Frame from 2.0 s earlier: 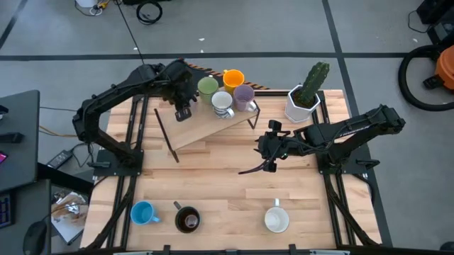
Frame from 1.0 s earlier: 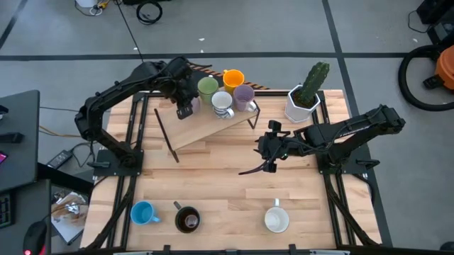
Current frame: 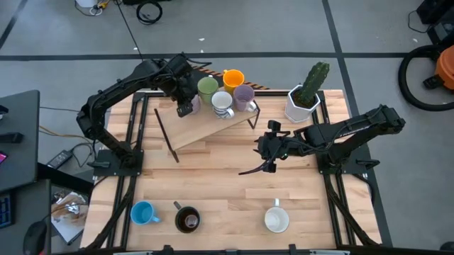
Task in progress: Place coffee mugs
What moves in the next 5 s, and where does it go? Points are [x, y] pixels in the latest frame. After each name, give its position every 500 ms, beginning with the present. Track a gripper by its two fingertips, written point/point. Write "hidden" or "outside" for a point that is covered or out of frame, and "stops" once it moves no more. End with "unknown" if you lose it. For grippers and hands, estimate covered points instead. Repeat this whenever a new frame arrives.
robot's left gripper: [191, 103]/[192, 106] [191, 99]/[193, 105] [192, 98]/[193, 105] [194, 92]/[196, 99] [195, 92]/[198, 98] [197, 92]/[199, 99] [195, 97]/[196, 105] [190, 156]/[189, 164] [185, 203]/[187, 211] [189, 230]/[190, 238] [190, 233]/[191, 242]

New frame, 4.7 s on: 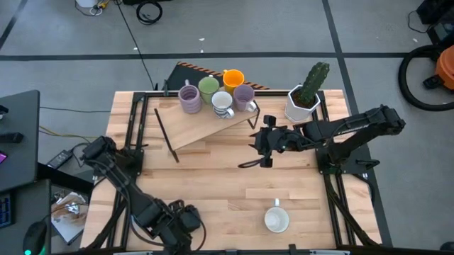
dark green mug: [187, 219] [187, 219] [187, 219] [187, 219] [186, 218] [186, 205] [193, 164] [185, 143] [176, 126] [169, 114] [167, 110]
robot's left gripper: [190, 230]/[191, 238] [189, 235]/[189, 244] [189, 235]/[189, 243] [189, 228]/[189, 235] [187, 228]/[187, 234] [186, 223]/[186, 224] [193, 178]/[193, 179] [179, 147]/[178, 148] [170, 126]/[170, 127] [166, 124]/[166, 125] [163, 119]/[163, 120]

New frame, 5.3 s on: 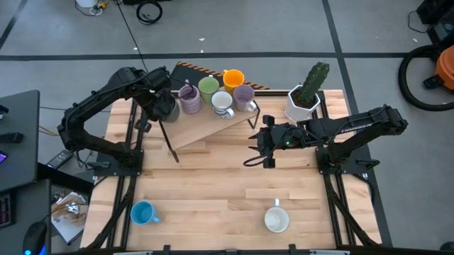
robot's left gripper: [164, 119]/[163, 120] [167, 117]/[166, 118] [167, 116]/[166, 117] [167, 116]/[167, 117] [168, 116]/[168, 117] [169, 113]/[168, 117] [170, 109]/[169, 116] [174, 100]/[175, 107] [185, 134]/[185, 142] [199, 156]/[197, 163] [187, 180]/[186, 188]
robot's right gripper: [249, 147]/[249, 139] [248, 147]/[248, 139] [248, 147]/[248, 140] [248, 147]/[248, 139] [248, 148]/[248, 140] [248, 148]/[248, 141] [247, 148]/[247, 140] [248, 148]/[248, 140] [263, 164]/[261, 156] [258, 170]/[257, 163] [260, 183]/[259, 175]

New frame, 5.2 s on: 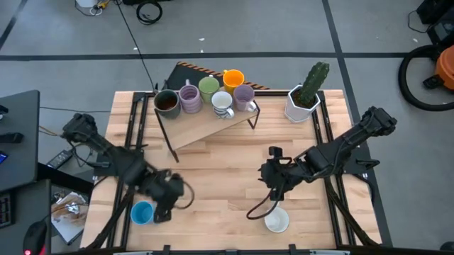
blue mug: [144, 213] hidden hidden hidden hidden hidden [204, 149] [202, 133] [201, 120] [201, 117] [201, 115]
robot's left gripper: [174, 200]/[174, 208] [160, 208]/[164, 213] [152, 216]/[158, 220] [150, 212]/[156, 216] [154, 212]/[155, 213] [177, 201]/[177, 201] [202, 170]/[202, 170] [201, 137]/[201, 137] [201, 125]/[201, 125] [202, 123]/[203, 125] [209, 118]/[211, 121]
robot's right gripper: [259, 180]/[259, 172] [247, 161]/[247, 153] [242, 157]/[241, 149] [239, 158]/[238, 150] [238, 157]/[237, 149] [239, 160]/[239, 152] [243, 168]/[243, 160] [243, 170]/[243, 162] stops

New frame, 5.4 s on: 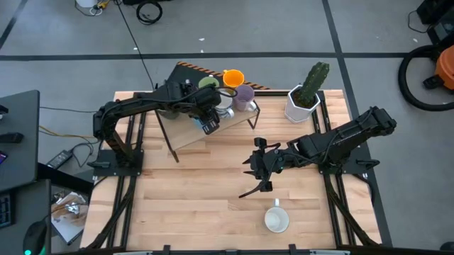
robot's left gripper: [209, 111]/[211, 115] [208, 108]/[210, 112] [211, 115]/[212, 118] [204, 123]/[205, 127] [196, 131]/[197, 135] [205, 129]/[206, 132] [208, 124]/[208, 128] [200, 116]/[199, 120] [196, 114]/[195, 118] stops

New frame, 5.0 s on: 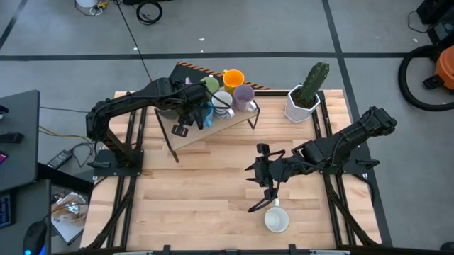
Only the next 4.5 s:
white mug: [277, 219] [277, 219] [277, 219] [277, 219] [277, 219] hidden hidden [254, 196] [245, 176] [243, 171]
robot's left gripper: [196, 116]/[195, 120] [196, 117]/[196, 118] [196, 117]/[195, 118] [196, 111]/[194, 118] [194, 131]/[194, 138] [193, 141]/[192, 148] [186, 147]/[185, 153] [191, 143]/[190, 150] stops
robot's right gripper: [247, 179]/[246, 171] [246, 179]/[245, 171] [246, 179]/[245, 171] [251, 179]/[250, 171] [266, 205]/[264, 197] [269, 219]/[265, 211] [267, 210]/[266, 206] [256, 191]/[256, 189] [247, 167]/[248, 166] [243, 162]/[245, 154]

